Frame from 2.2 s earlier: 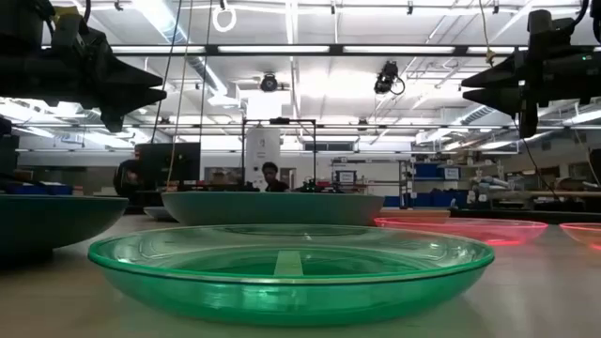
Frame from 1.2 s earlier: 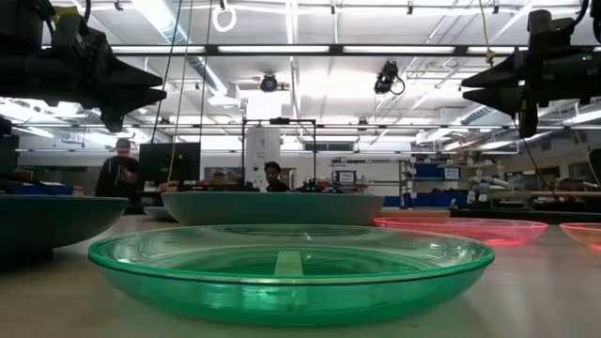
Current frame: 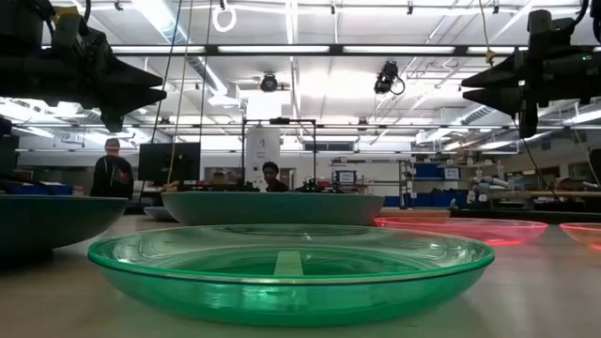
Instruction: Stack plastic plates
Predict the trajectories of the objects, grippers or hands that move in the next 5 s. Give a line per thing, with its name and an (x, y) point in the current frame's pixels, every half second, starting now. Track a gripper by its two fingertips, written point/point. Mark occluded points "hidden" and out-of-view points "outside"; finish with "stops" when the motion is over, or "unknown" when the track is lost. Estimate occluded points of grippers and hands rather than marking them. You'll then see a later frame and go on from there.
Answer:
robot's left gripper: (165, 95)/(161, 82) (165, 74)/(163, 60) (161, 66)/(162, 54) (166, 62)/(163, 48) (185, 81)/(182, 70) (187, 92)/(180, 75) (187, 84)/(177, 64) (194, 99)/(187, 84) stops
robot's right gripper: (460, 86)/(462, 97) (460, 85)/(462, 96) (463, 66)/(463, 79) (463, 55)/(460, 69) (430, 81)/(430, 92) (381, 86)/(383, 94) (324, 86)/(325, 93) (324, 131)/(314, 136) (366, 169)/(341, 165) (364, 221)/(346, 213) (352, 213)/(348, 211)

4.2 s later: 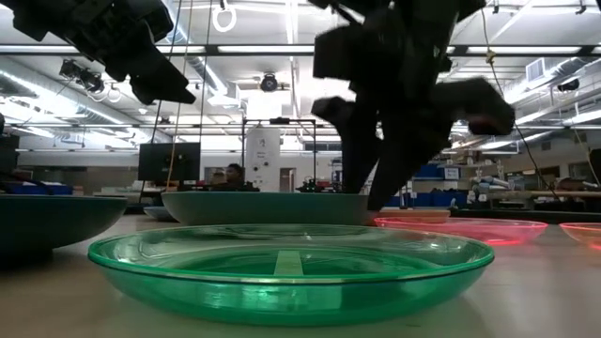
opaque light green plate: (270, 208) (274, 203) (277, 198) (247, 176) (217, 153) (201, 154) (203, 185) (209, 200) stops
robot's left gripper: (194, 99)/(187, 84) (193, 100)/(187, 85) (192, 98)/(185, 82) (184, 66)/(176, 48) (182, 71)/(179, 49) (185, 70)/(185, 47) (190, 80)/(191, 60) (173, 107)/(175, 89) (171, 109)/(173, 92) (150, 120)/(146, 105) (152, 116)/(146, 103)
robot's right gripper: (373, 211)/(349, 203) (361, 220)/(348, 214) (348, 195)/(346, 194) (308, 145)/(306, 144) (265, 157)/(264, 156) (242, 168)/(241, 167) (236, 196)/(235, 195) (241, 206)/(239, 203) (247, 192)/(243, 185) (235, 152)/(227, 152) (196, 118)/(186, 117)

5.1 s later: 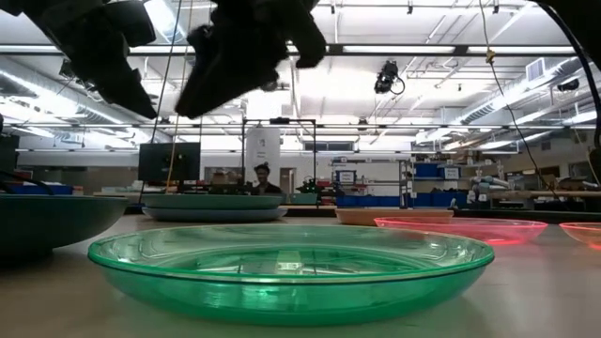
dark teal plate: (39, 225) (39, 225) (39, 225) (39, 225) (50, 223) (74, 233) (120, 186) (165, 147) (202, 137) (223, 146) (218, 180)
transparent green plate: (291, 272) (291, 272) (291, 272) (291, 272) (291, 272) (366, 272) (388, 272) stops
robot's left gripper: (155, 116)/(149, 104) (162, 110)/(155, 99) (152, 111)/(149, 94) (139, 115)/(135, 97) (136, 127)/(133, 111) (131, 125)/(129, 108) (124, 120)/(120, 100) (164, 70)/(158, 39) (156, 89)/(147, 58) (152, 120)/(143, 96) (154, 118)/(144, 93)
robot's right gripper: (184, 111)/(175, 111) (125, 104)/(125, 106) (108, 101)/(129, 112) (102, 190)/(131, 195) (118, 226)/(135, 229) (119, 218)/(125, 220) (159, 154)/(160, 155) (215, 118)/(217, 119) (255, 122)/(257, 122) (253, 139)/(254, 139) (256, 177)/(257, 178)

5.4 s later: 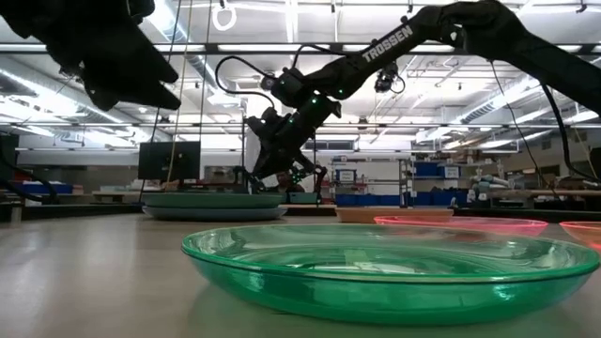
opaque orange plate: (394, 216) (394, 216) (394, 216) (397, 216) (377, 212) (322, 187) (269, 160) (239, 151) (233, 165) hidden hidden
robot's left gripper: (178, 107)/(176, 81) (180, 117)/(176, 99) (164, 166)/(159, 167) (163, 174)/(155, 177) (164, 169)/(153, 167) (107, 173)/(81, 157) (103, 144)/(74, 115) (111, 89)/(72, 48) (113, 78)/(72, 33) (118, 78)/(82, 33) (111, 128)/(88, 106)
robot's right gripper: (251, 175)/(257, 178) (260, 165)/(265, 169) (304, 179)/(309, 179) (348, 216)/(353, 213) (355, 220)/(356, 220) (316, 179)/(317, 179) (266, 161)/(266, 161) (230, 137)/(230, 137) (241, 167)/(240, 167) (250, 186)/(249, 185) (241, 161)/(241, 158)

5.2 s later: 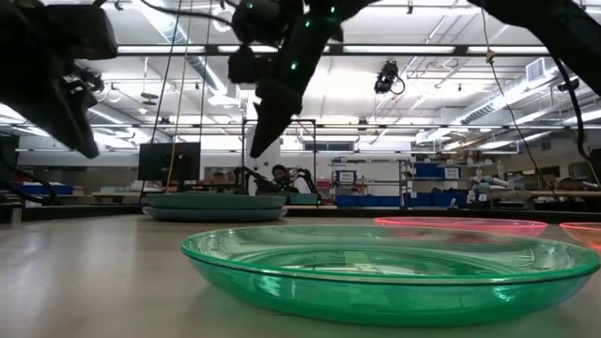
transparent green plate: (391, 272) (391, 272) (391, 272) (391, 272) (391, 272) (382, 267) (364, 258) (361, 256) (356, 253) (313, 245) (310, 235)
robot's left gripper: (93, 156)/(77, 146) (97, 152)/(72, 147) (156, 133)/(118, 138) (186, 149)/(141, 150) (197, 195)/(148, 200) (195, 213)/(145, 212) (204, 202)/(157, 197) (195, 214)/(148, 211) (186, 222)/(139, 222) stops
robot's right gripper: (252, 155)/(254, 154) (289, 128)/(290, 130) (352, 132)/(352, 132) (394, 118)/(392, 120) (391, 171)/(378, 178) (398, 253)/(386, 241) (352, 220)/(351, 206) (342, 207)/(344, 201) (339, 233)/(342, 230) (332, 222)/(332, 222) (326, 201)/(327, 201)

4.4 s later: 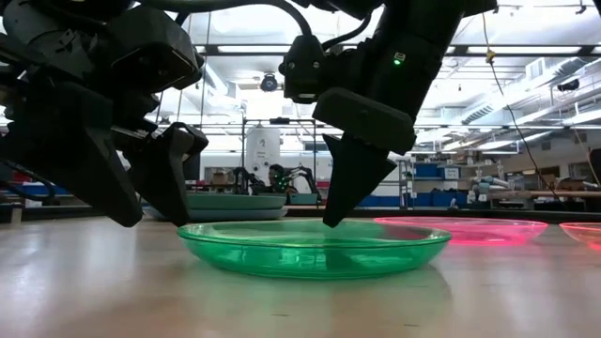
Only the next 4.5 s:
transparent green plate: (315, 248) (307, 235) (321, 238) (316, 232) (322, 230) (335, 232) (333, 231) (323, 228) (303, 228) (266, 234)
robot's left gripper: (185, 224)/(138, 224) (186, 223)/(139, 222) (186, 224)/(142, 221) (188, 224)/(144, 222) (189, 223)/(145, 220) (187, 225)/(143, 223) (186, 226)/(142, 224) (186, 225)/(143, 224) (235, 213)/(228, 204) (251, 208)/(251, 202)
robot's right gripper: (331, 222)/(332, 222) (327, 196)/(327, 196) (337, 203)/(338, 203) (341, 201)/(341, 201) (342, 201)/(342, 202) (351, 209)/(351, 209) (351, 204)/(351, 204) (353, 204)/(354, 204) (331, 194)/(331, 194) (321, 199)/(326, 200)

